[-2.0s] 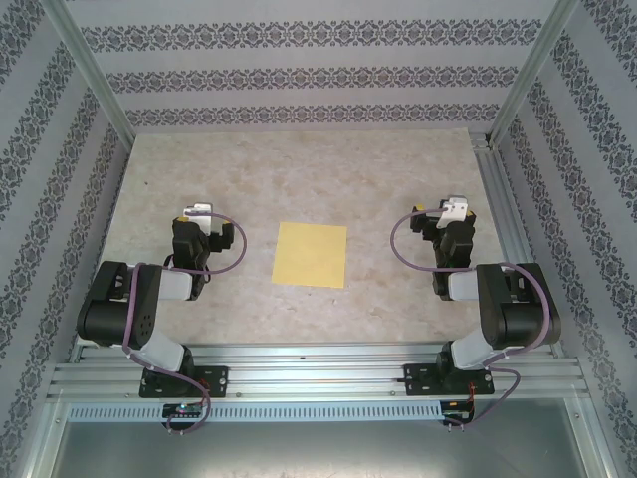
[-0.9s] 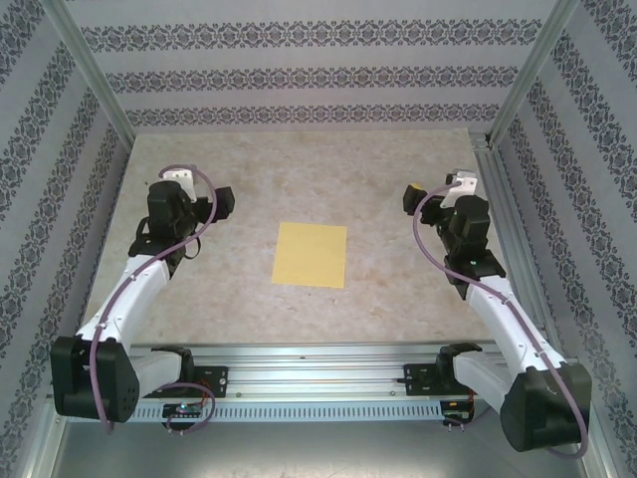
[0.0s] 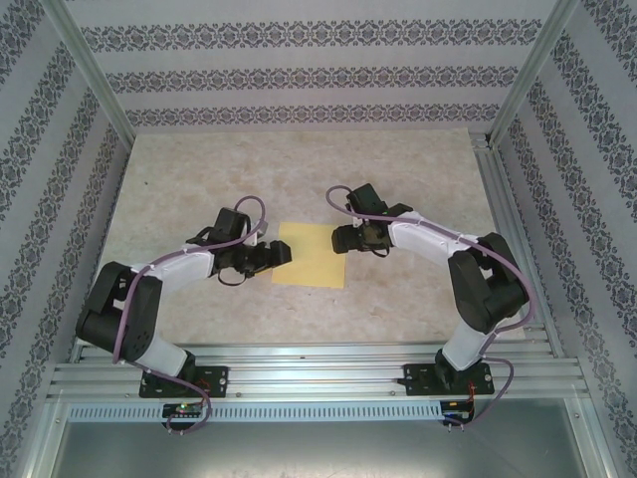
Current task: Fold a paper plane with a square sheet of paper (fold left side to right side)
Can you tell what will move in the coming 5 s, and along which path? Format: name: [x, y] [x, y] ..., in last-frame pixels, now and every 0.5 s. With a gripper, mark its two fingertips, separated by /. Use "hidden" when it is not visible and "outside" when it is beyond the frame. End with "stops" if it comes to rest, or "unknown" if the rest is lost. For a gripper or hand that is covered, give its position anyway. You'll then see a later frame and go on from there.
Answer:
yellow paper sheet: [311, 255] [312, 254] [313, 254] [315, 253] [313, 254] [325, 245] [326, 233] [320, 217] [320, 225] [315, 239] [310, 252]
robot's left gripper: [271, 269]/[291, 260] [274, 264]/[295, 255] [278, 266]/[299, 257] [280, 265]/[301, 257] [280, 265]/[302, 257] [270, 240]/[292, 232] [278, 234]/[294, 220] [292, 225]/[297, 218] [293, 225]/[293, 225] [277, 251]/[277, 251] [283, 252]/[283, 252]
robot's right gripper: [338, 246]/[363, 244] [335, 240]/[359, 239] [327, 235]/[350, 234] [324, 236]/[346, 237] [318, 244]/[331, 244] [334, 236]/[338, 238] [341, 212]/[344, 214] [339, 206]/[341, 208] [351, 217]/[363, 227] [353, 236]/[369, 244] [332, 227]/[343, 238]

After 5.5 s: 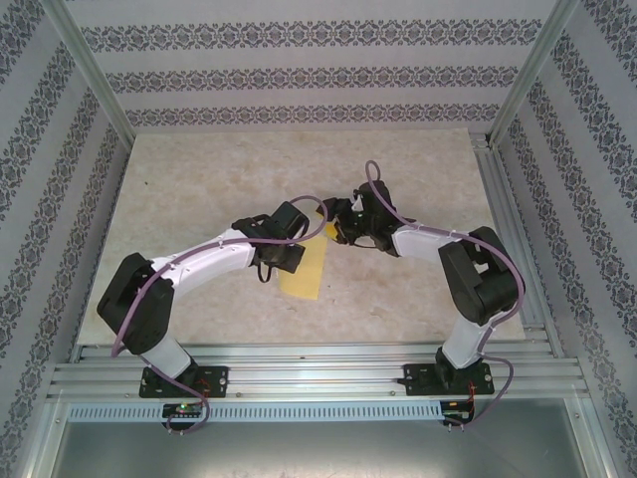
robot's left gripper: [288, 259]/[289, 259] [291, 261]/[291, 261] [291, 261]/[291, 261] [286, 258]/[300, 265] [270, 237]/[295, 243] [268, 262]/[293, 263] [268, 269]/[295, 270] [271, 271]/[299, 272] stops
robot's right gripper: [315, 214]/[322, 228] [296, 215]/[304, 228] [296, 227]/[299, 232] [298, 231]/[298, 231] [301, 240]/[301, 240] [309, 242]/[309, 242] [312, 246]/[312, 246] [315, 245]/[315, 245] [318, 247]/[318, 247] stops

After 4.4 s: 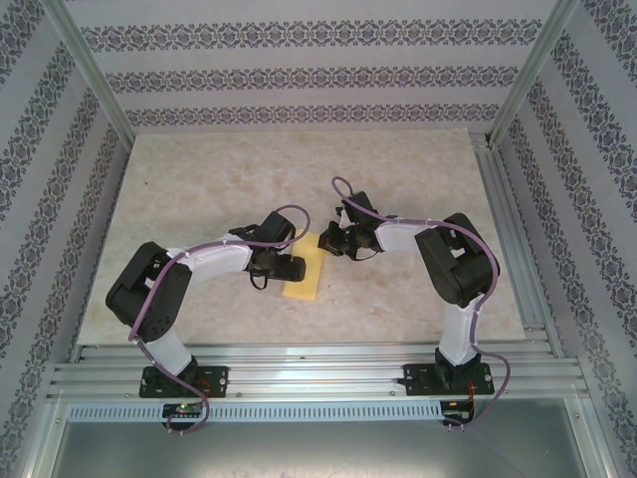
robot's right gripper: [318, 248]/[318, 248] [318, 249]/[318, 250] [317, 249]/[319, 250] [317, 250]/[320, 252] [321, 241]/[328, 244] [322, 240]/[328, 244] [326, 246]/[333, 250] [322, 244]/[329, 248] [319, 243]/[326, 247] stops

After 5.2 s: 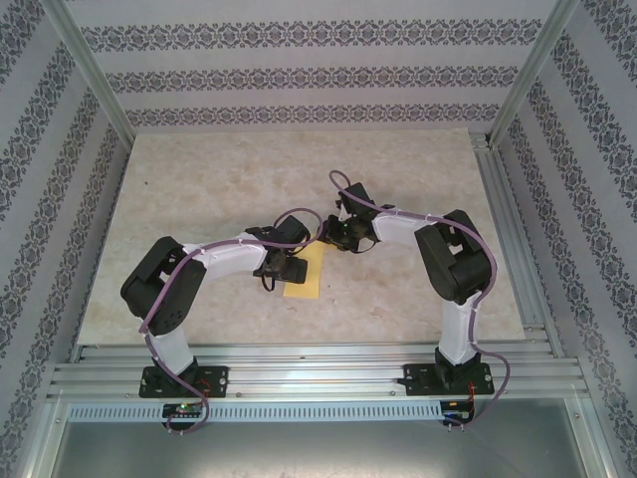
robot's left gripper: [269, 272]/[296, 276] [269, 272]/[296, 276] [268, 271]/[297, 274] [270, 259]/[300, 258] [276, 262]/[299, 261] stops

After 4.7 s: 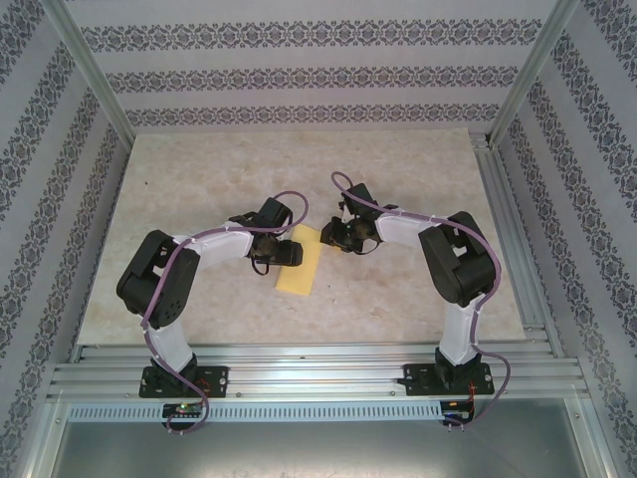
robot's right gripper: [322, 242]/[329, 245] [322, 242]/[329, 245] [322, 242]/[329, 245] [322, 242]/[329, 245] [313, 237]/[318, 239] [315, 236]/[321, 239] [320, 236]/[326, 239] [320, 235]/[326, 238] [311, 236]/[318, 239] [311, 242]/[317, 244] [315, 244]/[318, 245]

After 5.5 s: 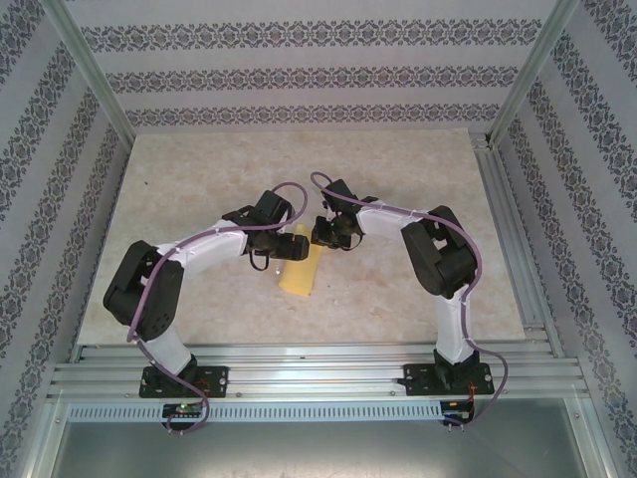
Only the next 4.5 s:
robot's left gripper: [276, 251]/[302, 253] [275, 258]/[299, 260] [274, 261]/[297, 262] [273, 261]/[296, 263] [273, 263]/[295, 266] [273, 264]/[295, 267] [273, 264]/[295, 267] [275, 261]/[301, 264] [265, 261]/[290, 261] [270, 263]/[293, 262]

